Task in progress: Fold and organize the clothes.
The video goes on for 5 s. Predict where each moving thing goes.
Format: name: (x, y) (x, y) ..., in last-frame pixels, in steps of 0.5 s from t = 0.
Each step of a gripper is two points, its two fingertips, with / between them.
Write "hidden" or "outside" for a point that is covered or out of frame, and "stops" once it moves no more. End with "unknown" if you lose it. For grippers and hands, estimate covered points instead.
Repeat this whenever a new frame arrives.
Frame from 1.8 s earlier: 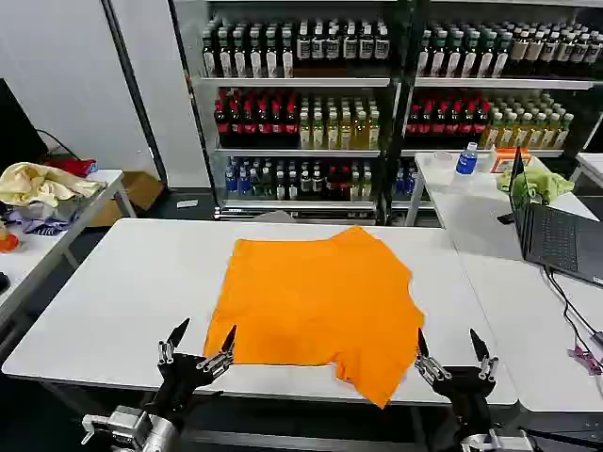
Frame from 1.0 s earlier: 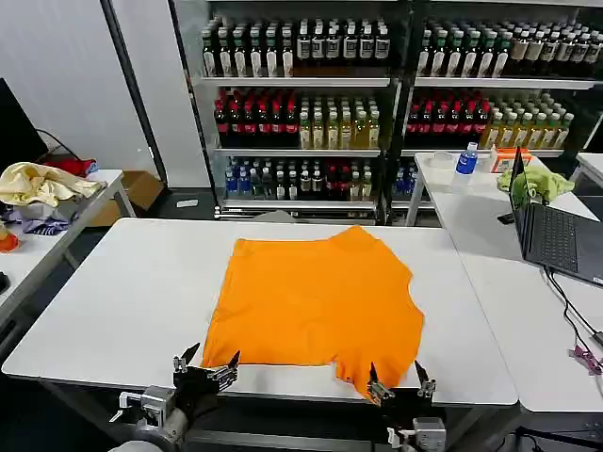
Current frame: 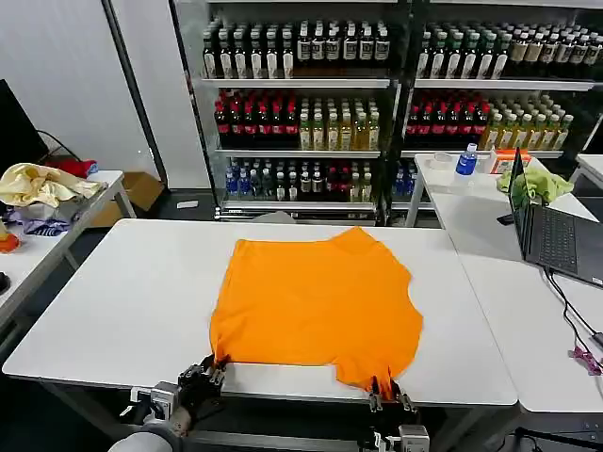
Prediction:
robot's left gripper: (223, 359)/(224, 359) (225, 354)/(226, 355) (217, 343)/(217, 343) (222, 337)/(222, 337) (228, 328)/(229, 328) (228, 325)/(237, 328) (211, 323)/(243, 331) (202, 332)/(234, 338) (220, 329)/(223, 330) (224, 331)/(224, 331) (227, 335)/(227, 335)
robot's right gripper: (380, 389)/(380, 389) (389, 378)/(389, 378) (413, 358)/(413, 358) (407, 340)/(407, 340) (396, 328)/(396, 328) (377, 336)/(392, 332) (376, 341)/(409, 331) (405, 347)/(440, 341) (399, 355)/(431, 351) (408, 353)/(408, 353) (413, 358)/(413, 358)

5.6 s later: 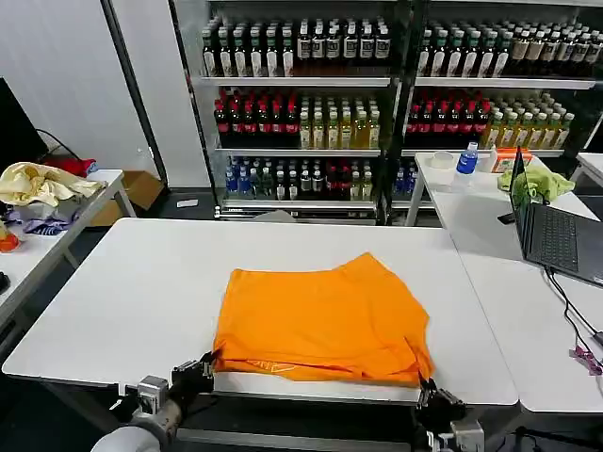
orange T-shirt: (324, 323) (325, 332) (324, 332) (324, 332) (324, 332) (324, 332) (323, 332) (323, 331) (322, 331) (322, 334) (324, 337)
robot's left gripper: (219, 351)/(220, 351) (200, 343)/(233, 351) (194, 312)/(226, 317) (215, 281)/(245, 285) (229, 263)/(256, 267) (248, 274)/(248, 274) (250, 279)/(250, 279) (247, 278)/(247, 278) (243, 274)/(243, 274) (242, 289)/(242, 289) (247, 294)/(247, 294)
robot's right gripper: (418, 383)/(418, 383) (413, 370)/(452, 364) (406, 323)/(443, 318) (381, 282)/(411, 278) (372, 263)/(400, 260) (369, 264)/(388, 262) (376, 272)/(376, 272) (373, 263)/(373, 263) (379, 255)/(379, 255) (389, 273)/(389, 273) (374, 259)/(404, 258)

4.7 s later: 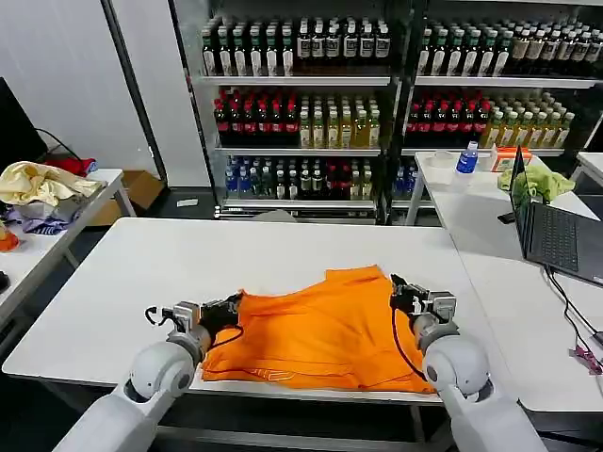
orange T-shirt: (323, 336) (325, 337) (325, 337) (325, 337) (325, 337) (324, 336) (321, 338) (319, 343) (320, 347) stops
robot's left gripper: (244, 293)/(245, 293) (248, 293)/(249, 293) (249, 292)/(249, 292) (248, 293)/(249, 293) (249, 294)/(249, 294) (246, 291)/(246, 292) (240, 295)/(240, 295) (238, 308)/(238, 308) (237, 323)/(237, 323) (218, 313)/(248, 319) (198, 323)/(230, 326)
robot's right gripper: (377, 274)/(407, 271) (374, 250)/(403, 250) (363, 259)/(390, 260) (373, 263)/(373, 263) (373, 261)/(373, 261) (376, 250)/(376, 250) (387, 267)/(387, 267) (400, 297)/(400, 297) (401, 313)/(401, 313) (391, 318)/(424, 316) (418, 322)/(455, 322)

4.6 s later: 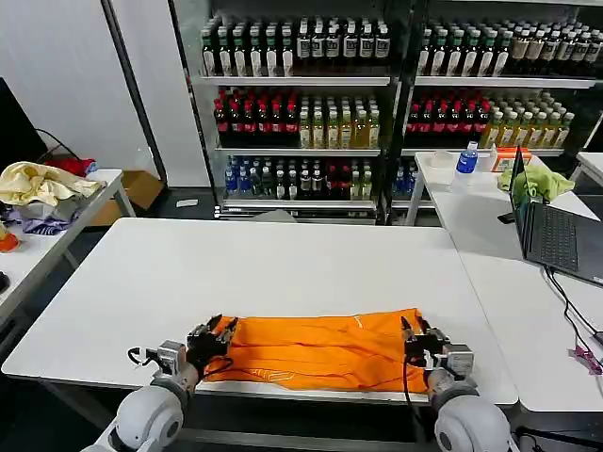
orange T-shirt: (321, 351) (322, 351) (323, 351) (321, 351) (310, 350) (253, 343) (250, 339) (263, 341) (275, 344) stops
robot's left gripper: (215, 311)/(245, 317) (196, 330)/(229, 331) (218, 341)/(221, 341) (226, 345)/(227, 345) (214, 338)/(215, 338) (142, 301)/(142, 301) (175, 281)/(176, 281) (245, 296)/(245, 296) (292, 309)/(293, 308) (294, 318)/(322, 316) (271, 317)/(298, 313)
robot's right gripper: (395, 318)/(429, 315) (422, 325)/(460, 324) (434, 332)/(474, 333) (436, 337)/(476, 338) (437, 334)/(478, 336) (439, 333)/(479, 334) (440, 337)/(481, 339) (443, 341)/(484, 344) (445, 341)/(486, 344) (446, 340)/(488, 342) (443, 337)/(485, 338)

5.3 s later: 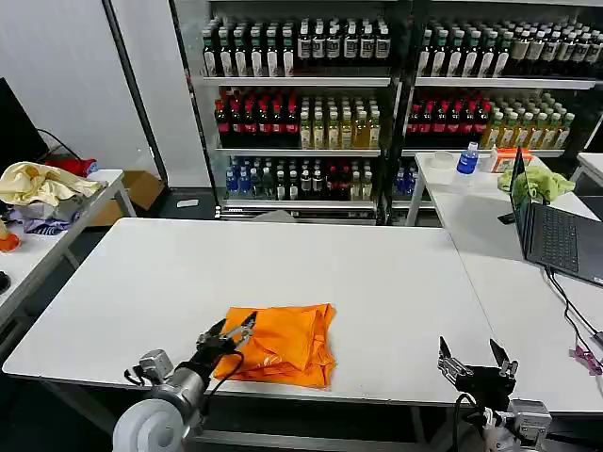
orange T-shirt: (276, 346) (276, 346) (276, 346) (277, 346) (271, 345) (215, 330) (119, 292) (178, 321) (240, 327) (279, 325) (281, 327)
robot's left gripper: (227, 317)/(253, 310) (219, 328)/(243, 318) (226, 329)/(247, 316) (234, 334)/(237, 332) (233, 334)/(234, 333) (167, 296)/(167, 295) (131, 256)/(131, 256) (234, 307)/(235, 307) (303, 312)/(304, 312) (323, 298)/(353, 304) (260, 282)/(289, 281)
robot's right gripper: (440, 337)/(481, 338) (444, 338)/(486, 339) (447, 338)/(490, 340) (448, 336)/(492, 337) (449, 335)/(493, 336) (449, 330)/(492, 331) (443, 328)/(486, 330) (448, 331)/(490, 333) (447, 330)/(488, 332) (444, 327)/(485, 329) (403, 318)/(439, 319)

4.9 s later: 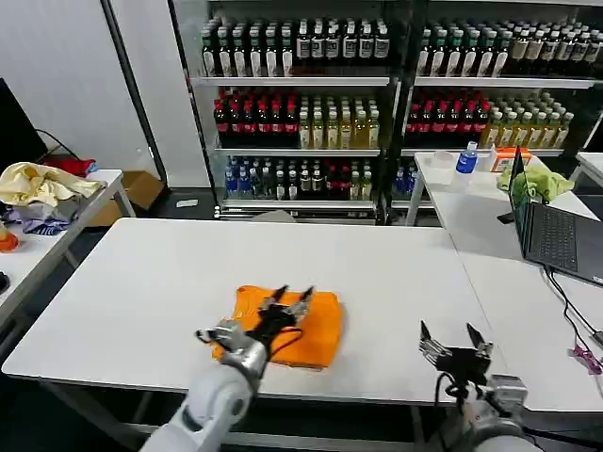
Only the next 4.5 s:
orange T-shirt: (281, 327) (281, 327) (281, 327) (279, 326) (293, 321) (310, 315) (315, 313) stops
robot's left gripper: (285, 283)/(314, 284) (176, 291)/(207, 286) (149, 297)/(181, 291) (148, 298)/(180, 291) (150, 298)/(182, 292) (156, 298)/(188, 292) (159, 300)/(191, 294) (162, 298)/(195, 293) (164, 295)/(198, 293) (167, 296)/(201, 295)
robot's right gripper: (418, 320)/(456, 322) (347, 310)/(378, 314) (322, 302)/(328, 303) (325, 299)/(325, 299) (336, 295)/(336, 295) (354, 286)/(354, 286) (343, 280)/(371, 282) (377, 286)/(409, 283) (414, 299)/(453, 295) (426, 302)/(468, 298)

